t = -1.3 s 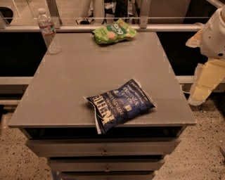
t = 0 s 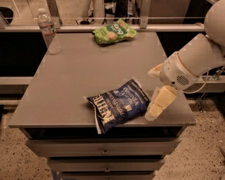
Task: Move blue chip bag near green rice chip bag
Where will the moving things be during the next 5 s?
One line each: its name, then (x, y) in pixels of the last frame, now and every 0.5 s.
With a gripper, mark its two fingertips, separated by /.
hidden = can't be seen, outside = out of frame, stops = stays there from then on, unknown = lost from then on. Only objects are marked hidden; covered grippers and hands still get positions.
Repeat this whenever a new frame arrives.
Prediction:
blue chip bag: (120, 105) (118, 106) (116, 107) (118, 106) (125, 101) (135, 90) (142, 73) (147, 54) (148, 38) (144, 38) (140, 39)
robot gripper: (149, 118)/(149, 73) (145, 111)/(145, 81) (141, 105)/(142, 89) (141, 97)/(142, 91) (148, 87)/(149, 83) (155, 74)/(157, 70) (160, 58)/(161, 55) (163, 41)/(163, 39) (161, 28)/(162, 26) (157, 29)/(158, 27) (154, 30)/(154, 28)

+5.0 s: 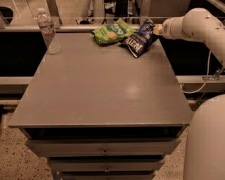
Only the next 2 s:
robot gripper: (154, 30)/(154, 28) (149, 32)/(151, 29) (143, 33)/(149, 28) (139, 35)/(152, 30) (143, 39)/(155, 34)

